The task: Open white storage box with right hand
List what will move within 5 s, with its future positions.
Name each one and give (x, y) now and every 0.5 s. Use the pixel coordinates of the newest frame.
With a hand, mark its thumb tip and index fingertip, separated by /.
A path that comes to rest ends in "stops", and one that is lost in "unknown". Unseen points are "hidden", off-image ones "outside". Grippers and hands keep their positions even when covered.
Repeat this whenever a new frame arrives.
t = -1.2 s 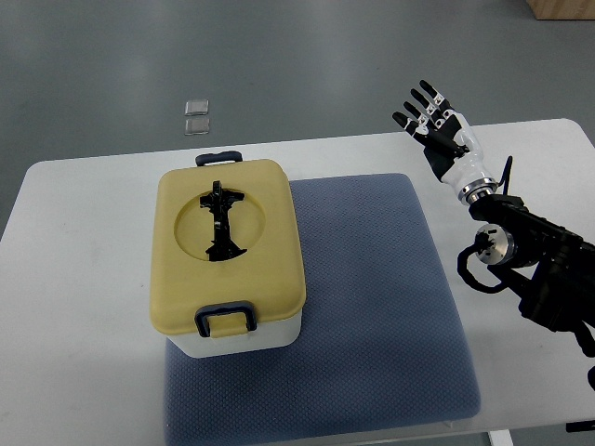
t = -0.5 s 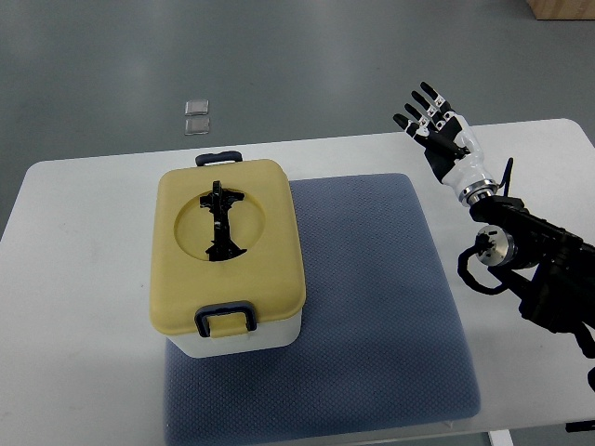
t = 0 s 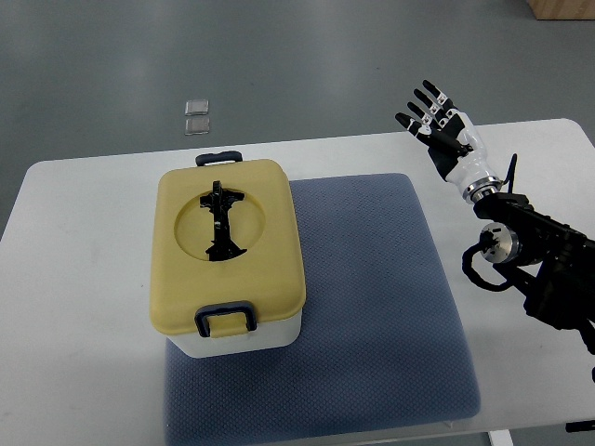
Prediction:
yellow lid with black handle: (227, 245) (227, 245) (227, 245) (227, 245) (227, 245) (224, 233) (220, 218) (242, 191) (358, 126) (391, 172) (382, 206)
white and black robot hand: (398, 116)/(425, 82) (353, 127)/(334, 75) (308, 139)/(242, 69) (251, 204)/(152, 183) (247, 224)/(179, 225) (237, 210)/(186, 217) (223, 192)/(182, 201) (240, 162)/(208, 173) (374, 92)/(347, 96) (409, 145)/(386, 144) (396, 181)/(373, 179)

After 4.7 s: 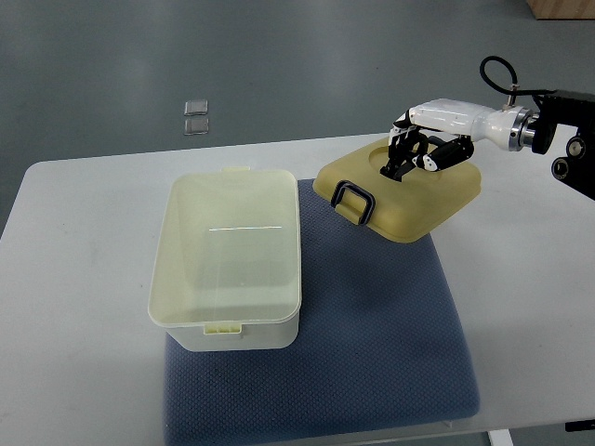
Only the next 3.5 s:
yellow lid with black handle: (398, 188) (372, 217) (369, 225) (365, 233) stops
white and black robot hand: (416, 163)/(393, 162) (383, 193)/(360, 190) (374, 215)/(344, 185) (365, 236)/(328, 180) (367, 180)/(358, 116) (377, 121)/(397, 70) (389, 104)/(416, 75) (386, 104)/(413, 75)

